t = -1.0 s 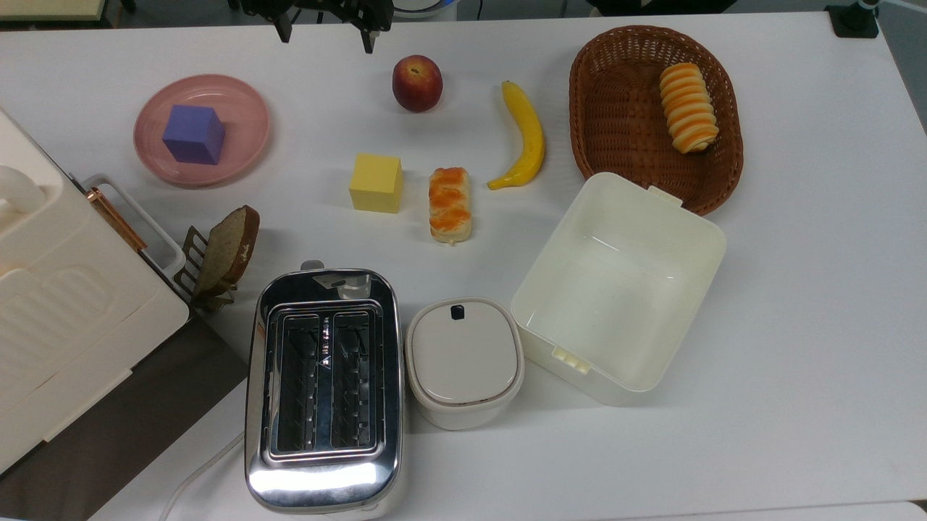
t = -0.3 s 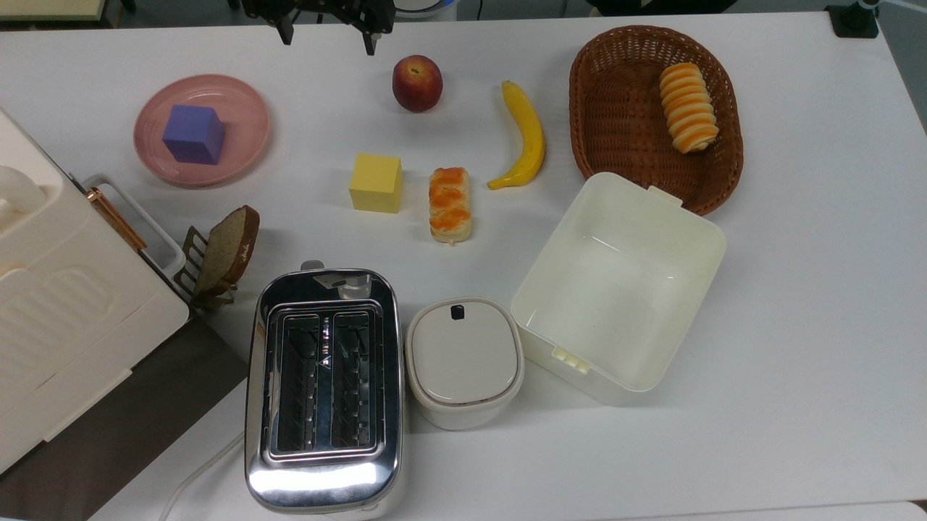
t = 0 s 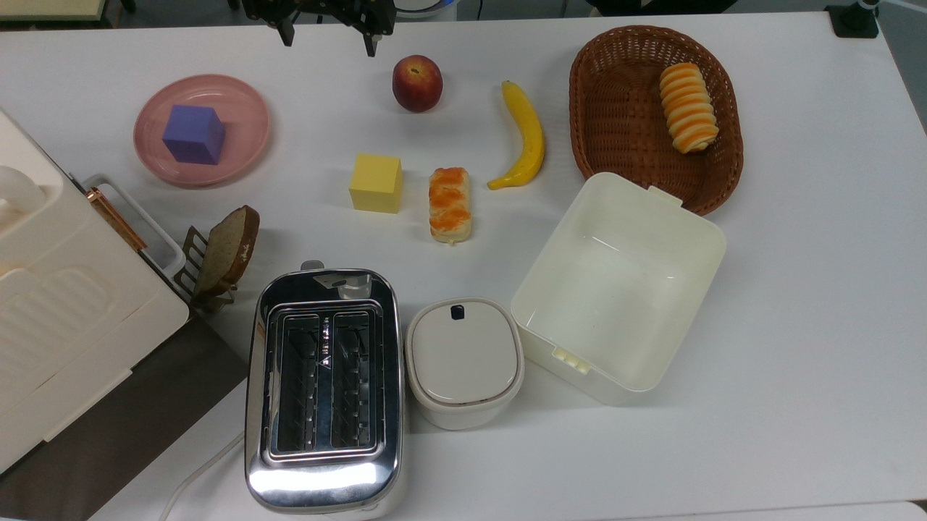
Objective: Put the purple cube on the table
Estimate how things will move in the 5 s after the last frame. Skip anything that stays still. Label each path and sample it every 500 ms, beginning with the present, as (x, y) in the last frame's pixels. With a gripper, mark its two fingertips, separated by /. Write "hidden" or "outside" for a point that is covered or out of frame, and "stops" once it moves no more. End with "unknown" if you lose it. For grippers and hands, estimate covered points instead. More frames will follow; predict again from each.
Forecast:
purple cube: (193, 135) (193, 135) (193, 135) (193, 135) (193, 135) (195, 131) (203, 123) (288, 153) (321, 169) stops
gripper: (293, 38)/(368, 48) (287, 86)/(357, 98) (196, 79)/(264, 90) (153, 94)/(216, 103) (166, 122)/(227, 130) (176, 131)/(221, 136) (177, 112)/(216, 116) (267, 147)/(305, 151) (308, 161)/(353, 168) (290, 156)/(351, 167) (300, 104)/(370, 119)

